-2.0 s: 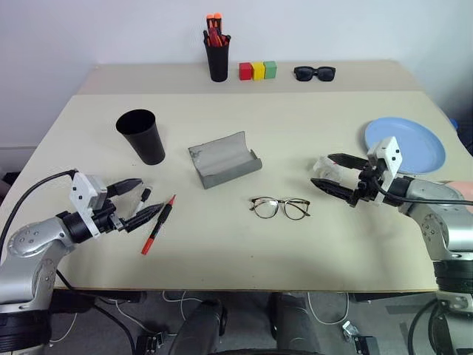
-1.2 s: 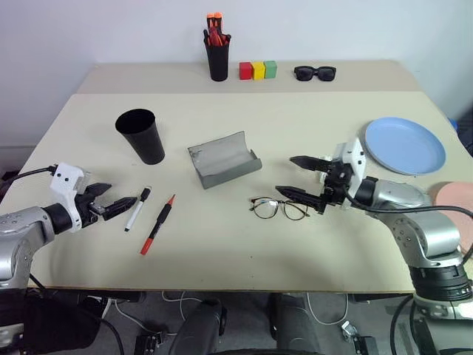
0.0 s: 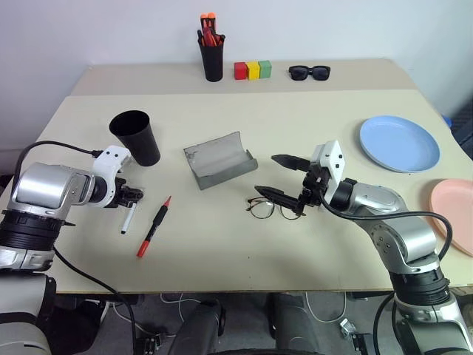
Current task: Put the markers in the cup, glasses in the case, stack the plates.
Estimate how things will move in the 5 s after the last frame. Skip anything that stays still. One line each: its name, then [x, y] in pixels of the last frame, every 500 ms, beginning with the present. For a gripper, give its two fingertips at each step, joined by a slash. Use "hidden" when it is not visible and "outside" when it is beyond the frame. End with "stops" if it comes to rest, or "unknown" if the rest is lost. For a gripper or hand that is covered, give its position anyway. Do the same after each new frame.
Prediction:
white marker with black cap: [133, 211] [144, 173] [150, 106] [125, 90] hidden hidden [125, 146] [125, 146] [125, 146] [125, 146] hidden
red and black marker: [154, 226] [154, 226] [154, 226] [154, 227] [152, 229] [151, 230] [149, 229] [151, 227] [151, 187] [121, 67] [123, 95]
pink plate: [472, 217] [472, 217] [472, 217] [472, 217] [470, 214] [468, 212] [465, 211] [466, 211] [469, 213] stops
left gripper: [136, 192]/[143, 195] [154, 154]/[158, 156] [153, 85]/[156, 88] [121, 69]/[130, 72] [129, 78]/[154, 90] [143, 129]/[175, 144] [151, 204]/[180, 218] [152, 212]/[173, 221] [153, 175]/[160, 176] [117, 57]/[124, 59] [117, 85]/[124, 87]
right gripper: [271, 157]/[254, 186] [275, 154]/[259, 184] [280, 147]/[264, 176] [281, 144]/[264, 172] [280, 144]/[264, 173] [285, 150]/[272, 179] [287, 162]/[276, 192] [289, 160]/[276, 190] [288, 158]/[275, 187] [287, 154]/[273, 183] [289, 152]/[274, 181]

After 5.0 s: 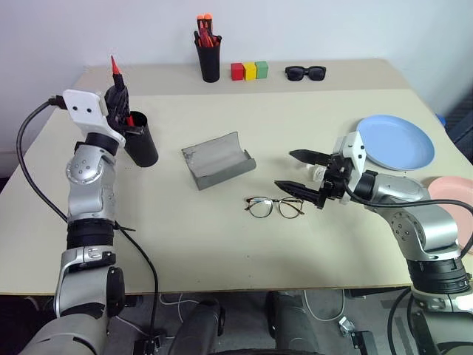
red and black marker: [123, 95] hidden [129, 134] stops
gray glasses case: [218, 160] [218, 160] [215, 161] [213, 169] [211, 179] stops
thin-framed eyeglasses: [273, 207] [273, 207] [272, 206] [272, 206] [272, 206] [273, 208] [273, 208] [277, 204] [281, 200] [253, 177] [203, 139]
left gripper: [117, 85]/[124, 87] [133, 80]/[169, 90] [224, 149]/[242, 167] [222, 175]/[234, 188] [213, 192]/[218, 198] [218, 177]/[223, 203] [191, 172]/[201, 200] [187, 174]/[199, 202] [183, 176]/[196, 204] [173, 173]/[189, 201] [159, 168]/[177, 194]
right gripper: [289, 152]/[274, 181] [289, 151]/[274, 180] [295, 148]/[279, 176] [296, 147]/[279, 175] [296, 145]/[279, 173] [294, 158]/[282, 191] [273, 174]/[266, 208] [277, 179]/[273, 204] [281, 185]/[280, 201] [255, 169]/[254, 174] [211, 134]/[210, 137]

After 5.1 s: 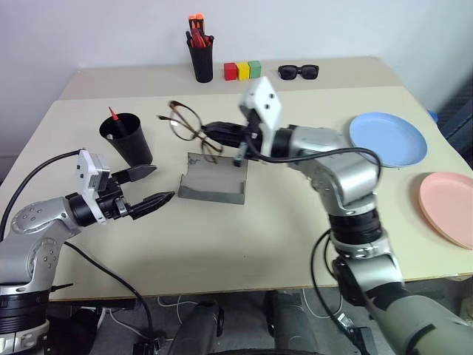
white marker with black cap: [125, 146] [124, 147] [122, 148] [122, 148] [121, 148] [116, 150] [114, 151] hidden [117, 150] [121, 148] [124, 147]
red and black marker: [126, 135] [124, 135] [123, 135] [123, 135] [123, 135] [117, 137] [115, 138] [115, 137] [118, 136] [122, 136] [126, 135]
gray glasses case: [214, 178] [213, 179] [212, 179] [212, 179] [212, 179] [209, 181] [207, 187] [206, 193] [207, 194] [209, 193] [211, 193]
thin-framed eyeglasses: [194, 132] [190, 148] [203, 172] [210, 186] [210, 187] [206, 187] [204, 188] [203, 190] hidden hidden hidden
pink plate: [464, 210] [463, 210] [462, 209] [462, 209] [462, 209] [457, 206] [455, 205] [456, 205] [458, 206] [460, 208] [463, 210]
left gripper: [157, 167]/[175, 193] [158, 169]/[177, 194] [161, 171]/[180, 196] [163, 167]/[182, 192] [183, 140]/[197, 154] [209, 131]/[213, 134] [208, 158]/[212, 161] [202, 167]/[207, 171] [200, 161]/[207, 169] [203, 153]/[212, 169] [206, 144]/[218, 169]
right gripper: [202, 126]/[202, 130] [198, 145]/[197, 149] [208, 170]/[208, 174] [214, 159]/[201, 177] [224, 124]/[203, 150] [246, 123]/[223, 146] [246, 123]/[223, 146] [244, 122]/[221, 146] [275, 129]/[252, 149] [352, 149]/[326, 160] [429, 170]/[401, 171]

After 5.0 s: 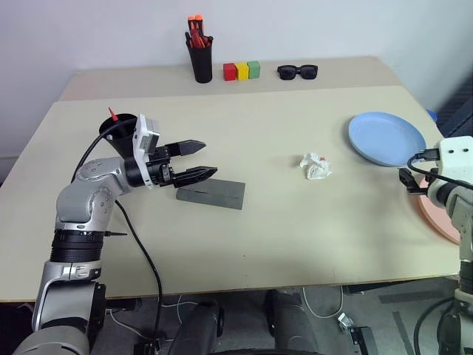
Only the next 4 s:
pink plate: [463, 210] [463, 210] [440, 161] [402, 133] [387, 136] [387, 136] [387, 136] [383, 134] [383, 134]
crumpled white tissue: [316, 166] [316, 166] [316, 166] [316, 166] [318, 165] [321, 162] [332, 157] [372, 141] [363, 135]
left gripper: [206, 144]/[218, 169] [205, 141]/[218, 166] [202, 137]/[216, 161] [198, 138]/[214, 161] [196, 139]/[214, 162] [196, 138]/[214, 161] [196, 137]/[213, 160] [194, 138]/[212, 160] [181, 150]/[199, 174]
right gripper: [429, 170]/[401, 171] [435, 190]/[420, 194] [412, 159]/[406, 162] [381, 138]/[376, 141] [360, 141]/[355, 146] [343, 146]/[337, 153] [339, 147]/[329, 155] [384, 133]/[359, 136] [336, 128]/[315, 145]

